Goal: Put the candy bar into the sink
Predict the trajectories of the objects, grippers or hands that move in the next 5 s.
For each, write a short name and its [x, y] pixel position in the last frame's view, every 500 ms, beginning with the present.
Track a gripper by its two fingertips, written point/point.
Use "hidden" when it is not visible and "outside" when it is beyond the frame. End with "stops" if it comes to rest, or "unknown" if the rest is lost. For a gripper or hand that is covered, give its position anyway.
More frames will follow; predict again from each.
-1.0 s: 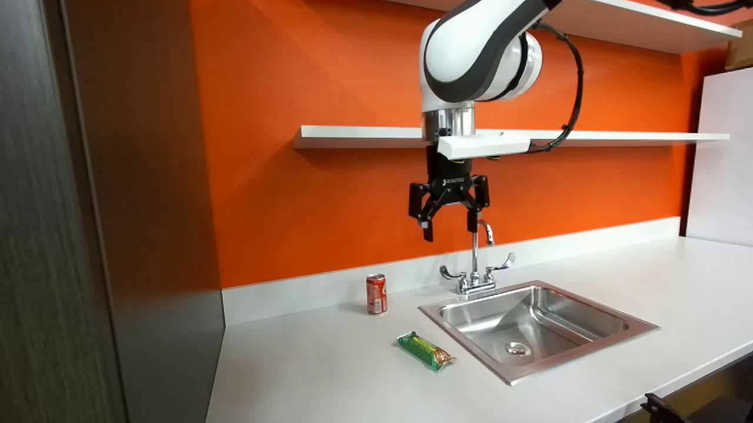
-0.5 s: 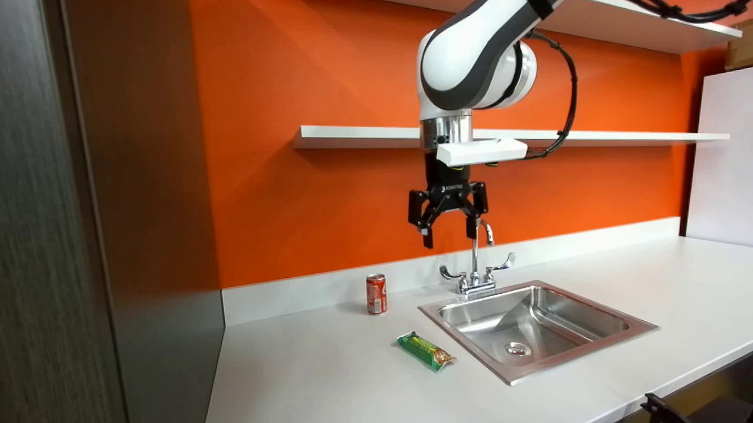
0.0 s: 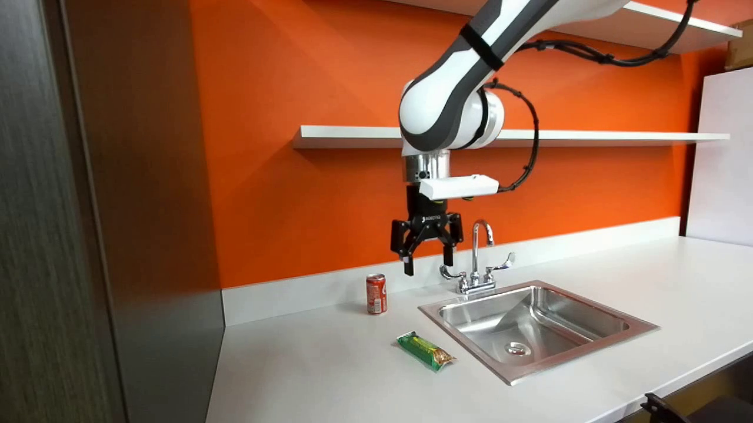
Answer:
green candy bar: [425, 351] [425, 351] [425, 351] [425, 351] [425, 351] [425, 351] [424, 348] [417, 335] [417, 323] [436, 312] [455, 302]
gripper: [447, 264]/[412, 273] [437, 286]/[405, 295] [437, 313]/[406, 323] [435, 335]/[406, 348] [434, 341]/[406, 356] [433, 342]/[406, 357] [423, 347]/[410, 354] [419, 340]/[406, 346] [414, 317]/[401, 323] [425, 303]/[411, 307] [454, 296]/[440, 298]

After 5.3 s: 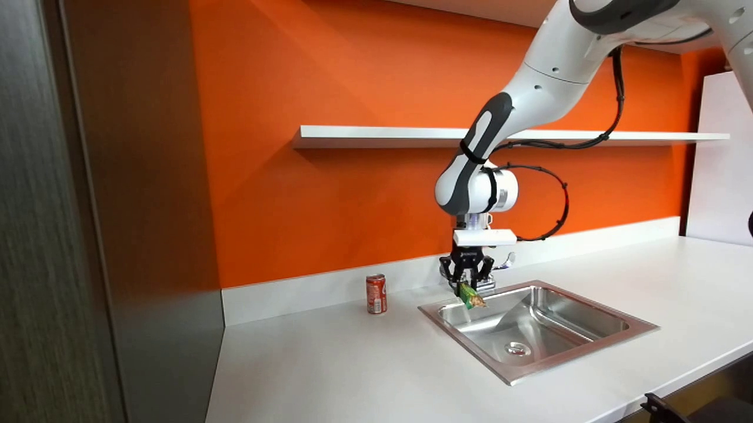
green candy bar: [468, 295] [489, 300] [499, 314] [504, 329] [503, 342] [502, 348] [501, 351] stops
gripper: [473, 295]/[459, 296] [496, 300]/[482, 300] [506, 314]/[492, 314] [510, 329]/[495, 328] [510, 343]/[495, 343] [508, 350]/[493, 350] [510, 351]/[490, 351] [512, 342]/[480, 343] [508, 336]/[474, 337] [513, 327]/[477, 329] [516, 309]/[480, 315]

